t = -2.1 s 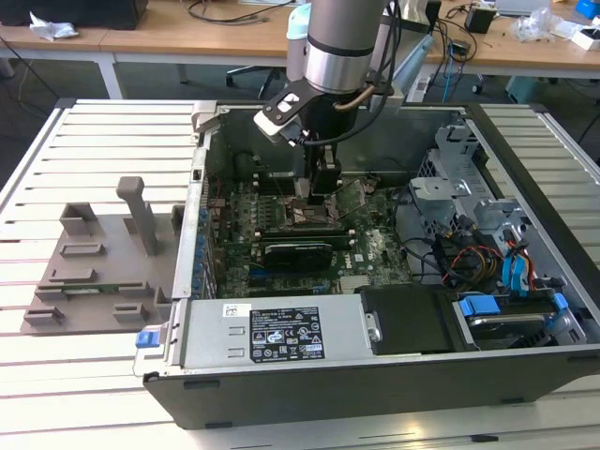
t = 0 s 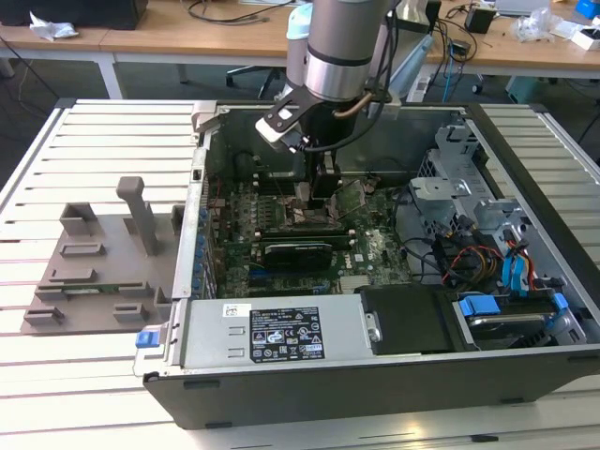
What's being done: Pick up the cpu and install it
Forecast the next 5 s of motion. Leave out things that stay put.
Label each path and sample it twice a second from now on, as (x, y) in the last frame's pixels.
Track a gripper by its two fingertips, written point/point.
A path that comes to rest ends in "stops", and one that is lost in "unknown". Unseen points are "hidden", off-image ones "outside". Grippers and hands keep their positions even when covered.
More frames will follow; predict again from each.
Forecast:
silver CPU chip: (311, 192) (311, 195) (311, 197) (311, 198) (311, 200) (311, 202) (310, 204) stops
gripper: (314, 207)/(310, 187) (314, 208)/(310, 189) (313, 212)/(310, 192) (313, 214)/(309, 194) (313, 215)/(309, 196) (312, 216)/(309, 197) stops

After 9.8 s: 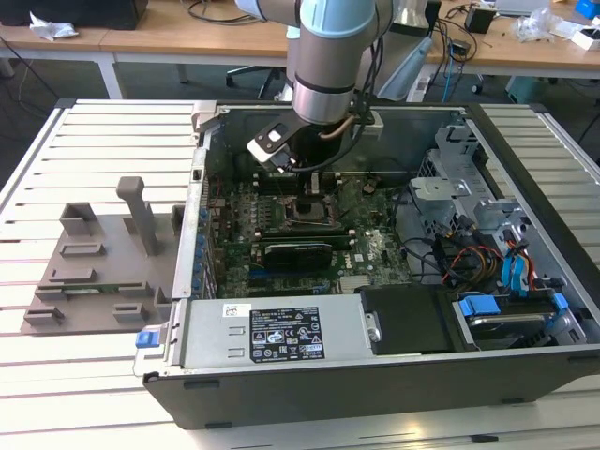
gripper: (303, 212)/(303, 209) (302, 211)/(302, 211) (303, 212)/(303, 212) (307, 212)/(307, 212) (311, 210)/(311, 210) (313, 207)/(313, 207) (314, 201)/(314, 201) (315, 195)/(315, 195) (315, 190)/(315, 190) (316, 185)/(316, 185) (316, 181)/(316, 181)

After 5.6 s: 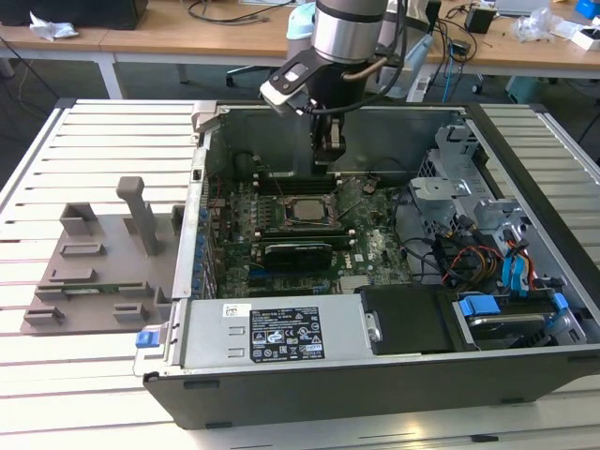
gripper: (317, 176)/(317, 176) (318, 170)/(318, 170) (318, 167)/(318, 167) (318, 167)/(318, 167) (318, 167)/(318, 167) (321, 167)/(321, 167) (329, 167)/(329, 167) (341, 167)/(341, 167) (352, 168)/(352, 167) (356, 168)/(356, 168) (360, 168)/(360, 168)

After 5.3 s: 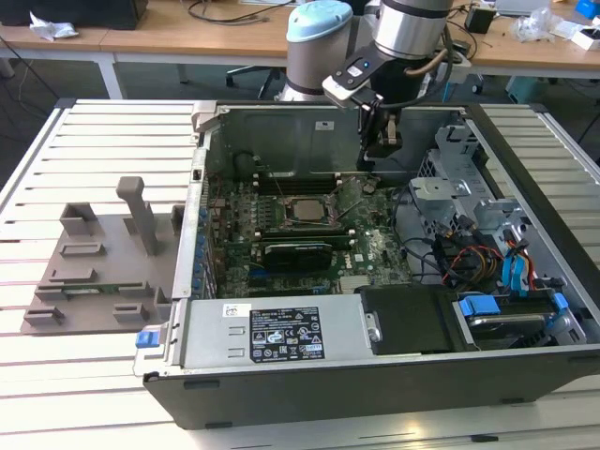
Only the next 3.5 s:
metal socket load plate: (349, 199) (349, 199) (349, 199) (349, 199) (349, 199) (349, 199) (334, 202) (310, 208)
gripper: (363, 170)/(363, 170) (366, 173)/(366, 173) (367, 176)/(367, 176) (367, 178)/(367, 178) (368, 181)/(368, 181) (369, 185)/(369, 185) (370, 188)/(370, 188) (362, 191)/(362, 191)

